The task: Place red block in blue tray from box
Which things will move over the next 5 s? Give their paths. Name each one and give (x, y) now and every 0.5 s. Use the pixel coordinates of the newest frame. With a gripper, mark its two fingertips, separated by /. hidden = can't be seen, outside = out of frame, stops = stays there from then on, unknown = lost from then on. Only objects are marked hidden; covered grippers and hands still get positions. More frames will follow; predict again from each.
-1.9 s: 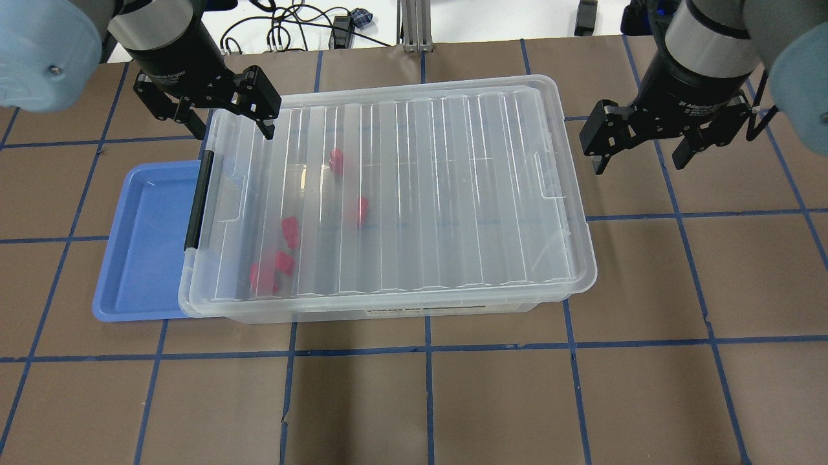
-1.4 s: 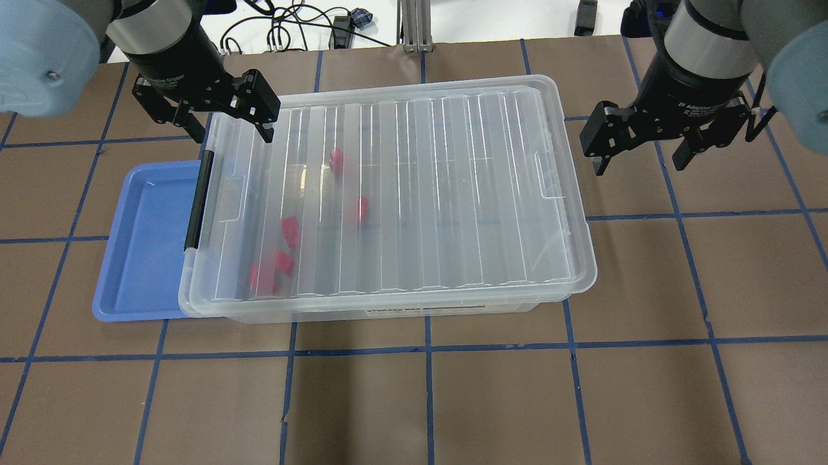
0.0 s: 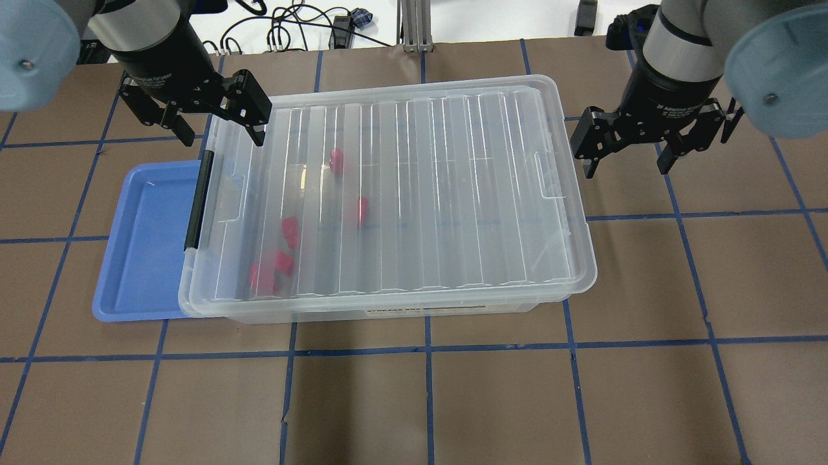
clear plastic lid: (391, 192) (391, 192) (391, 192) (391, 192) (393, 192) (398, 191) (447, 188) (494, 184) (533, 181) (547, 180) (549, 180)
robot's left gripper: (195, 141)/(259, 140) (191, 146)/(256, 145) (189, 149)/(255, 147) (190, 150)/(255, 148) (191, 150)/(256, 149) (191, 150)/(256, 148) (191, 150)/(257, 148) (192, 150)/(257, 148) (210, 152)/(274, 153) (236, 164)/(293, 165) (257, 182)/(308, 183)
robot's right gripper: (590, 173)/(658, 169) (578, 180)/(640, 177) (566, 170)/(624, 167) (563, 170)/(618, 168) (562, 173)/(617, 170) (569, 171)/(623, 168) (609, 164)/(664, 159) (656, 160)/(711, 151) (692, 159)/(746, 146) (707, 158)/(761, 143) (710, 156)/(764, 141)

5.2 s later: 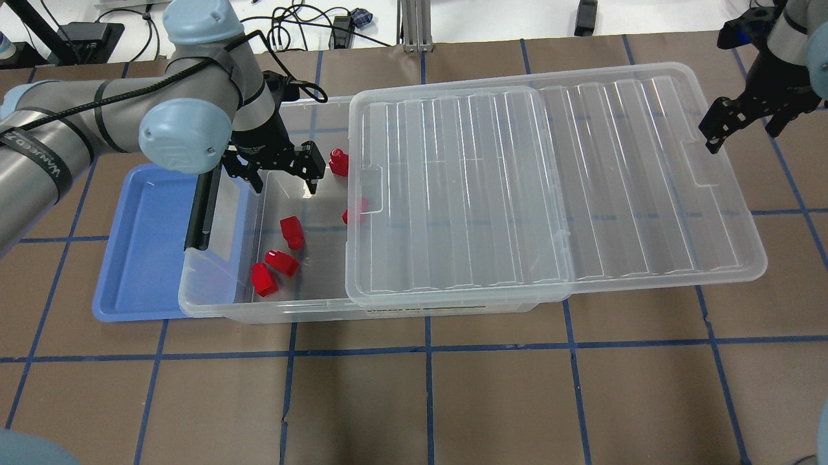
red block: (292, 232) (292, 232) (292, 232) (292, 232) (295, 231) (293, 211) (282, 185) (218, 167) (156, 180) (167, 204) (179, 226)
robot's left gripper: (262, 188)/(311, 189) (263, 198)/(310, 197) (268, 209)/(313, 205) (275, 223)/(317, 216) (282, 231)/(313, 226) (291, 221)/(307, 217) (282, 187)/(300, 182) (213, 166)/(232, 160) (144, 183)/(161, 179) (158, 212)/(172, 210) (153, 217)/(184, 214)
robot's right gripper: (713, 148)/(769, 133) (727, 129)/(789, 116) (720, 135)/(781, 125) (718, 138)/(779, 129) (717, 139)/(778, 130) (716, 138)/(777, 129) (716, 138)/(776, 130) (716, 141)/(776, 133) (716, 143)/(777, 135) (715, 140)/(775, 132) (716, 134)/(775, 124)

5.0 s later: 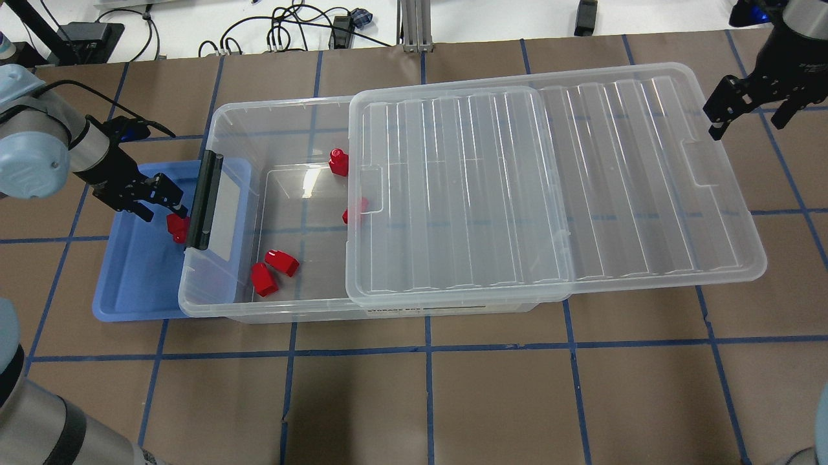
clear plastic lid: (550, 180) (550, 180) (550, 180) (547, 180) (543, 181) (526, 182) (499, 184) (472, 186) (449, 188) (417, 190) (397, 191)
robot's left gripper: (155, 218)/(184, 215) (112, 164)/(157, 161) (157, 106)/(219, 114) (161, 115)/(223, 122) (161, 128)/(222, 134) (167, 125)/(230, 130) (170, 128)/(233, 130) (180, 130)/(244, 133) (192, 133)/(256, 136) stops
robot's right gripper: (715, 135)/(774, 125) (736, 135)/(795, 123) (748, 151)/(807, 142) (738, 164)/(795, 156) (728, 166)/(784, 158) (701, 164)/(756, 157) (670, 165)/(725, 160) (651, 169)/(704, 166) (629, 168)/(683, 168) (597, 169)/(652, 171) (582, 170)/(636, 172)

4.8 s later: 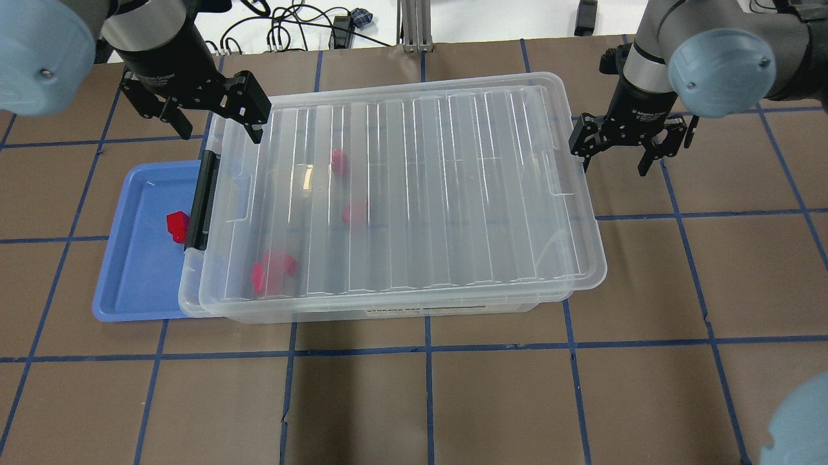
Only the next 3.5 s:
robot's right gripper: (584, 170)/(639, 172) (577, 169)/(632, 171) (589, 145)/(648, 147) (584, 148)/(651, 155) (582, 156)/(650, 163) (587, 164)/(657, 171) (592, 178)/(664, 184) (593, 180)/(665, 187)

